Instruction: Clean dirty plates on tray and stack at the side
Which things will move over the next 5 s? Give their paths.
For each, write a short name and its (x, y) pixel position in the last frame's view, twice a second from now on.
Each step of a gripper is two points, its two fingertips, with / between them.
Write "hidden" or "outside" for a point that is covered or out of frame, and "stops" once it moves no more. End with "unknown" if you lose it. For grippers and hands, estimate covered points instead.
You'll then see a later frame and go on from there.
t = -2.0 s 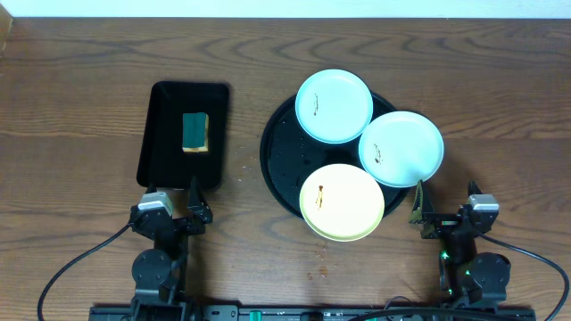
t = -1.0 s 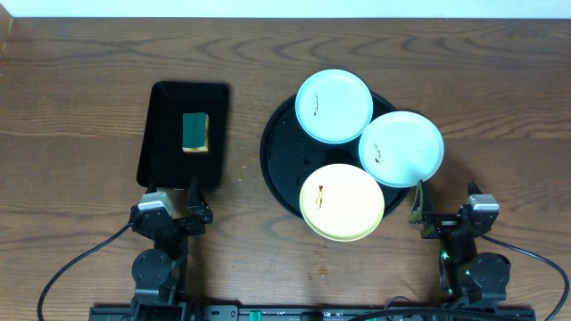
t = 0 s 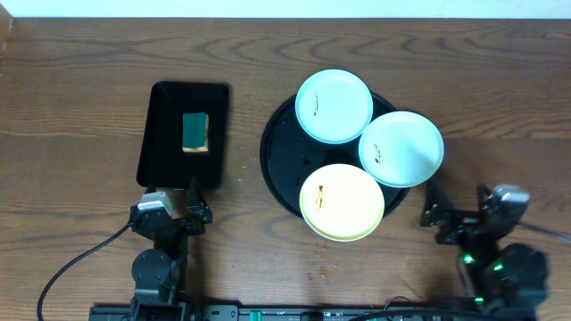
yellow plate: (342, 202) (342, 202) (342, 202) (340, 202) (334, 201) (328, 199) (326, 199) (325, 200) (323, 200) (333, 188) (330, 185)
robot's right gripper: (432, 179)/(478, 184) (430, 147)/(478, 159) (383, 200)/(404, 204) (380, 213)/(392, 216) (378, 210)/(385, 212) (373, 216)/(375, 216) (367, 192)/(367, 192) (364, 203)/(373, 205) (363, 197)/(363, 197) (374, 184)/(376, 184) (371, 193)/(378, 194)

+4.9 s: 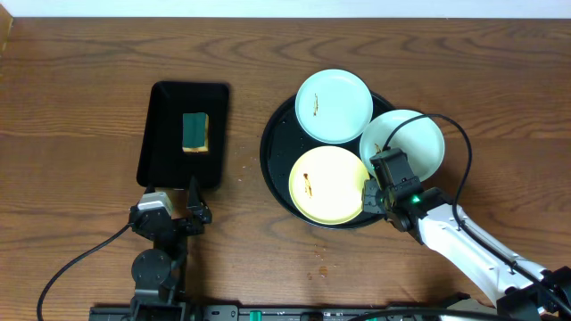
green and yellow sponge: (195, 132) (195, 132) (195, 132) (195, 132) (195, 132) (194, 130) (192, 126) (189, 123) (186, 120) stops
robot's left gripper: (155, 185)/(194, 179) (153, 187)/(193, 181) (152, 134)/(196, 129) (167, 125)/(204, 121) (174, 131)/(206, 127) (184, 141)/(204, 140) (182, 130)/(210, 130) (191, 126)/(193, 126) (181, 120)/(183, 120) (173, 103)/(175, 103) (183, 113)/(185, 113)
robot's right gripper: (372, 191)/(378, 192) (370, 193)/(374, 194) (361, 192)/(373, 193) (362, 196)/(371, 196) (361, 195)/(372, 196) (360, 195)/(372, 195) (360, 195)/(373, 195) (359, 195)/(373, 195) (354, 194)/(378, 196) stops

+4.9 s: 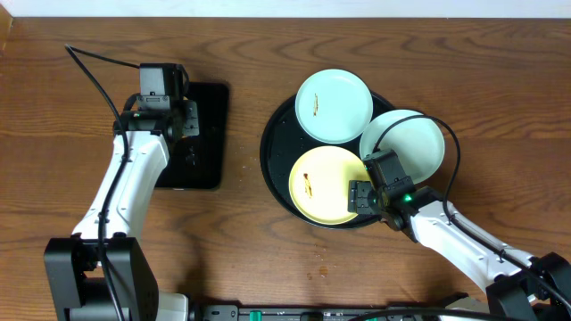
green and yellow sponge: (180, 119) (189, 120) (198, 121) (207, 121) (285, 156) (303, 171) (302, 176) (303, 177) (312, 182) (320, 183) (253, 143)
robot's left gripper: (177, 115)/(180, 115) (190, 120)/(192, 120) (207, 116)/(209, 115) (209, 119)/(211, 119) (290, 153)/(292, 154) (303, 170)/(305, 170) (300, 175)/(301, 176) (304, 177)/(306, 178) (314, 183)/(316, 184) (328, 196)/(329, 196) (254, 125)/(256, 124)
robot's right gripper: (351, 192)/(380, 194) (363, 189)/(365, 189) (364, 188)/(366, 188) (364, 187)/(364, 187) (365, 187)/(365, 187) (365, 187)/(365, 187) (365, 187)/(365, 187) (364, 187)/(364, 187) (364, 187)/(364, 187) (364, 187)/(364, 187) (358, 189)/(369, 189)

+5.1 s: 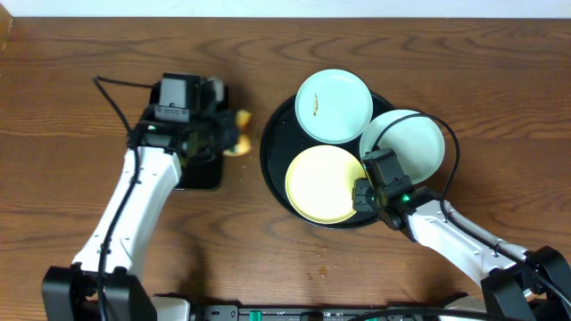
yellow plate: (326, 185) (324, 183) (328, 174) (340, 148) (335, 143) (331, 151) (425, 113) (458, 129) (491, 145) (510, 154) (510, 154)
green and yellow sponge: (236, 133) (216, 143) (202, 151) stops
robot's left gripper: (231, 133)/(233, 132) (193, 146)/(195, 145) (183, 150)/(207, 145) stops
robot's right gripper: (358, 189)/(369, 190) (361, 187)/(361, 187) (366, 169)/(366, 169) (384, 130)/(384, 130) (364, 131)/(364, 131) (362, 132)/(362, 132) (472, 107)/(472, 107) (561, 152)/(561, 152) (534, 142)/(562, 162) (447, 122)/(477, 126) (426, 146)/(451, 146)

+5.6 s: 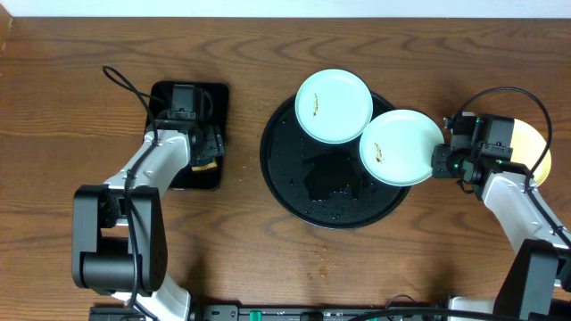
light blue plate: (402, 147) (386, 164) (353, 185) (351, 182) stops
green and yellow sponge: (204, 152) (204, 152) (204, 152) (204, 152) (204, 152) (204, 152) (203, 151) (201, 147) (200, 141) (199, 138) (183, 110)
robot's left gripper: (178, 150)/(212, 144) (178, 150)/(212, 144) (178, 150)/(212, 144) (178, 150)/(212, 144) (178, 150)/(212, 144) (178, 150)/(212, 144) (177, 166)/(212, 160) (171, 148)/(200, 146) (176, 142)/(208, 139) (192, 137)/(194, 137) (173, 99)/(175, 99)
robot's right gripper: (436, 155)/(442, 155) (437, 161)/(437, 161) (396, 169)/(396, 169) (379, 168)/(409, 172) (378, 177)/(397, 172) (384, 169)/(384, 169) (383, 170)/(384, 170) (382, 172)/(386, 172) (382, 172)/(386, 172) (382, 173)/(387, 172) (372, 173)/(391, 170)

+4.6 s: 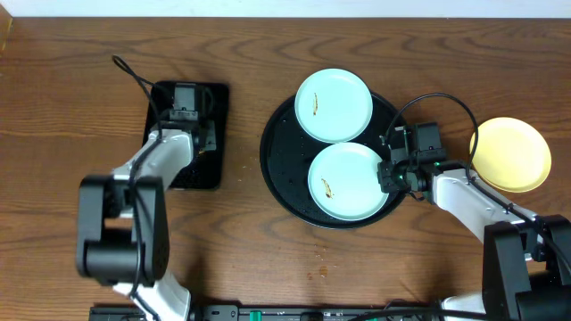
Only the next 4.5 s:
green and yellow sponge: (199, 137) (179, 103) (180, 104) hidden hidden hidden (181, 106) (186, 103) (239, 127) (294, 159)
robot's left gripper: (190, 134)/(192, 134) (172, 98)/(174, 98) (172, 101)/(175, 101) (173, 104)/(175, 104) (173, 111)/(175, 111) (174, 107)/(176, 107) (173, 103)/(176, 103) (174, 103)/(177, 103) (236, 124)/(238, 124) (304, 162)/(306, 163)
robot's right gripper: (380, 173)/(388, 172) (371, 173)/(392, 170) (368, 173)/(394, 168) (373, 172)/(392, 168) (382, 171)/(382, 171) (382, 172)/(382, 172) (378, 173)/(384, 174) (375, 172)/(385, 173) (372, 174)/(384, 173) (376, 178)/(380, 178)

